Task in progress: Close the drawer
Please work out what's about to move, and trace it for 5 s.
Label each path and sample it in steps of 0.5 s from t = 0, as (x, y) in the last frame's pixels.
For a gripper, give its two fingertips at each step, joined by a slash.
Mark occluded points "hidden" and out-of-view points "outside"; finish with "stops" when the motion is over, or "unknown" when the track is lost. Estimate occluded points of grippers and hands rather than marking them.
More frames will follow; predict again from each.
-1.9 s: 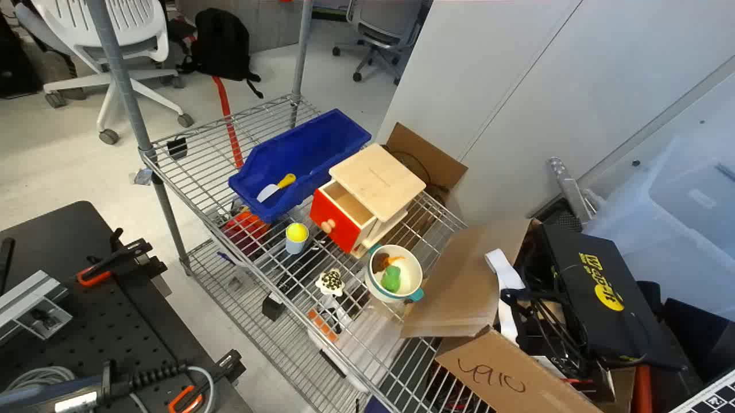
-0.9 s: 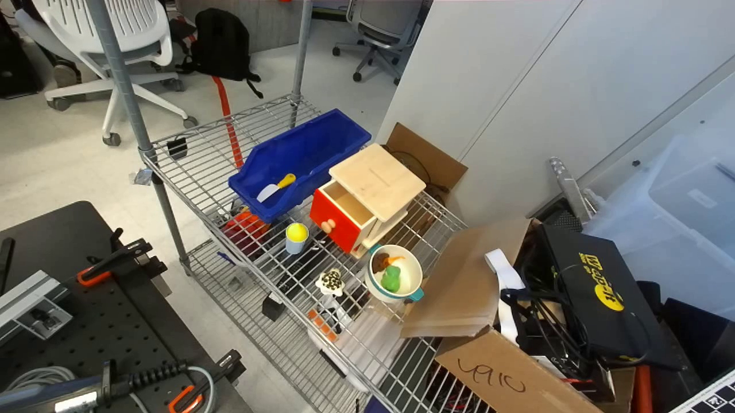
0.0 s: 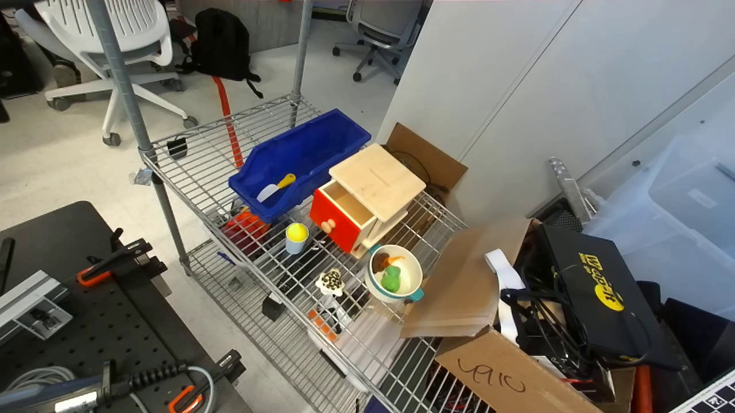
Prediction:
gripper: outside (54, 101)/outside (136, 113)/(92, 27) (209, 145)/(180, 54) (203, 173)/(174, 81) (203, 172)/(173, 80) (202, 172)/(173, 80) (227, 143)/(188, 49) (226, 146)/(187, 53) (222, 164)/(186, 74) (259, 167)/(216, 89)

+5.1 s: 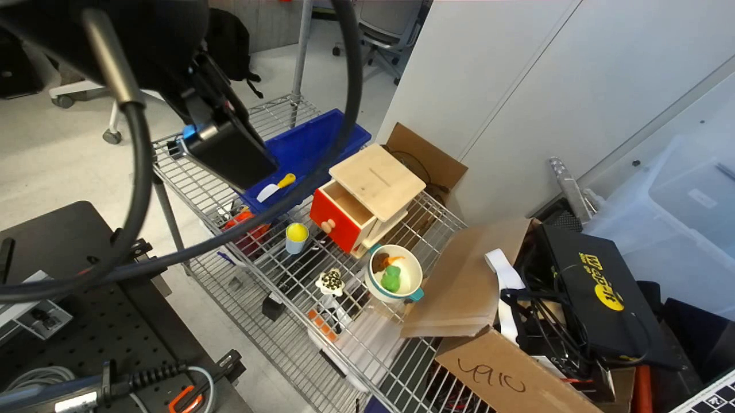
gripper: (267, 167)/(222, 93) (277, 187)/(232, 125) (272, 214)/(231, 156) (263, 236)/(226, 181) (259, 245)/(223, 189) (259, 245)/(223, 189) (277, 260)/(248, 204) (298, 267)/(272, 216) (306, 278)/(284, 229) (314, 272)/(290, 226) (317, 262)/(290, 220)

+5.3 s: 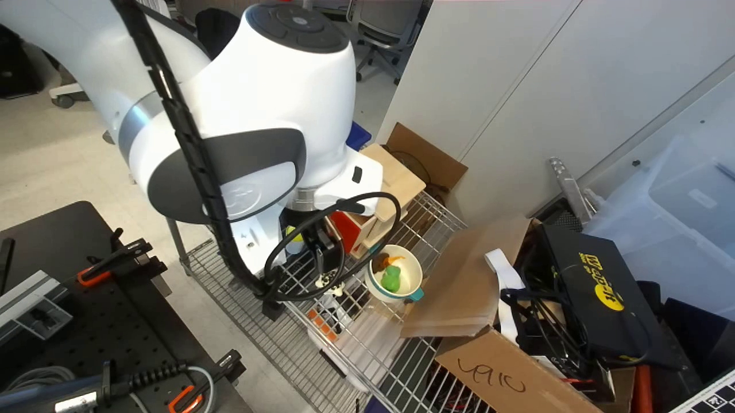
gripper: (320, 264)/(293, 223) (329, 263)/(304, 225) (335, 262)/(311, 224) (336, 259)/(313, 222) (341, 253)/(317, 216) (341, 244)/(318, 208) (340, 244)/(317, 208) (337, 246)/(314, 210) (337, 246)/(315, 211) (343, 248)/(321, 213) (348, 247)/(326, 211)

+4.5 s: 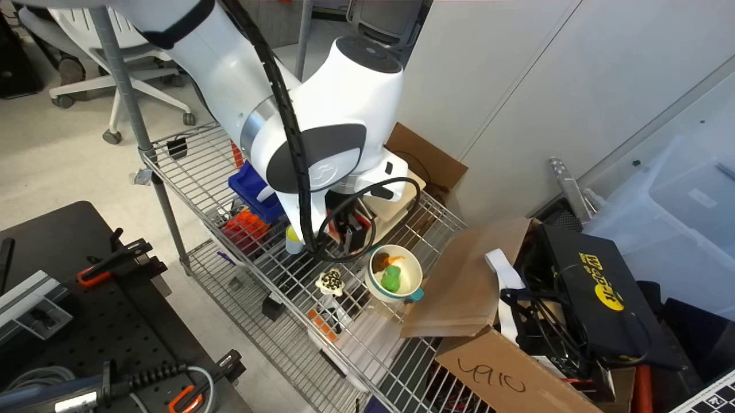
red drawer with wooden knob: (348, 212) (350, 211) (351, 211) (352, 211) (353, 210) (355, 209) (357, 207) (359, 206) stops
gripper: (342, 248)/(321, 213) (347, 247)/(326, 211) (350, 247)/(329, 212) (352, 243)/(329, 208) (343, 235)/(315, 203) (347, 235)/(317, 205) (355, 232)/(324, 202) (356, 235)/(327, 204) (358, 239)/(332, 205) (359, 237)/(335, 203) (362, 237)/(342, 201)

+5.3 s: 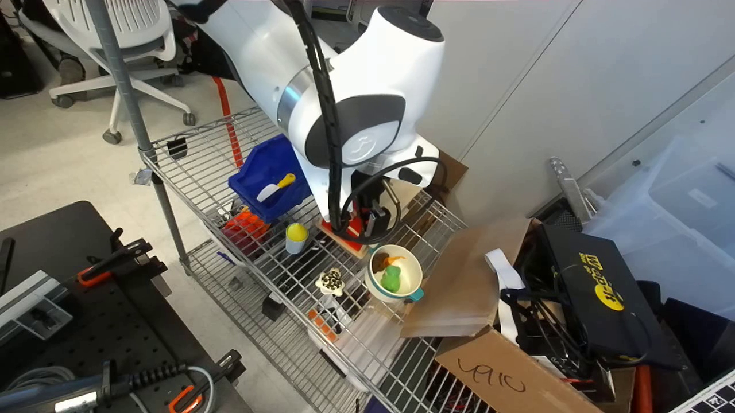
gripper: (363, 237)/(344, 200) (363, 235)/(345, 199) (360, 233)/(342, 197) (348, 237)/(330, 200) (344, 239)/(327, 201) (350, 242)/(333, 203) (351, 243)/(334, 205) (360, 225)/(340, 189) (358, 226)/(338, 191) (356, 235)/(336, 199) (358, 238)/(339, 202)

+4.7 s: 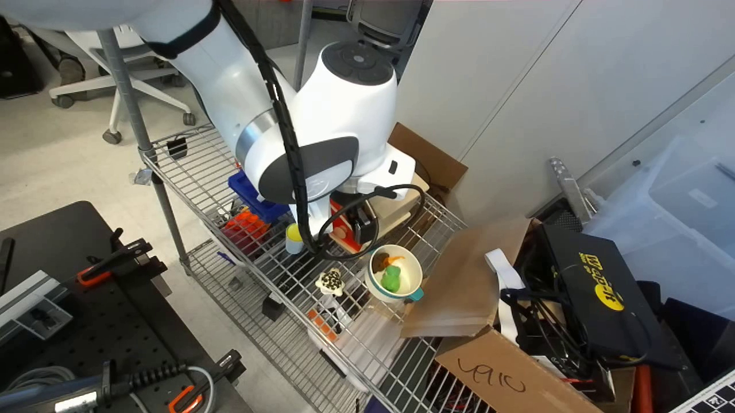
gripper: (357, 236)/(337, 201) (362, 238)/(343, 202) (367, 241)/(349, 204) (368, 241)/(351, 203) (361, 239)/(344, 202) (337, 236)/(319, 197) (294, 226)/(274, 183) (270, 225)/(247, 178) stops

